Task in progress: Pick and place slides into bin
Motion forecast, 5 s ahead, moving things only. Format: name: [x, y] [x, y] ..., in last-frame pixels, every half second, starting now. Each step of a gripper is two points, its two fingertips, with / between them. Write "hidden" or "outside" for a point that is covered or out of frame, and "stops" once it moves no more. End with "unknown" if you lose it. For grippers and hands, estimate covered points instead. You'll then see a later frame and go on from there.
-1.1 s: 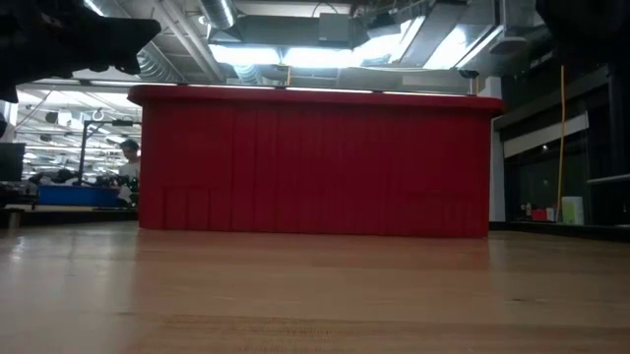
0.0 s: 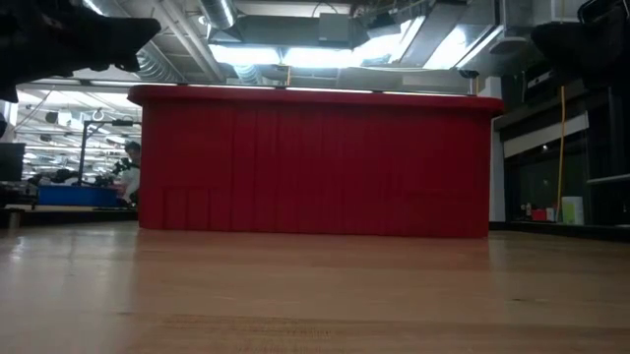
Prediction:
robot's left gripper: [158, 26]/[158, 26] [160, 35]/[160, 35] [165, 43]/[164, 43] [168, 47]/[167, 47] [168, 41]/[168, 41] [165, 25]/[165, 25] [165, 42]/[165, 41] [171, 56]/[171, 56] [175, 72]/[175, 71] [174, 71]/[174, 70] [173, 67]/[172, 66]

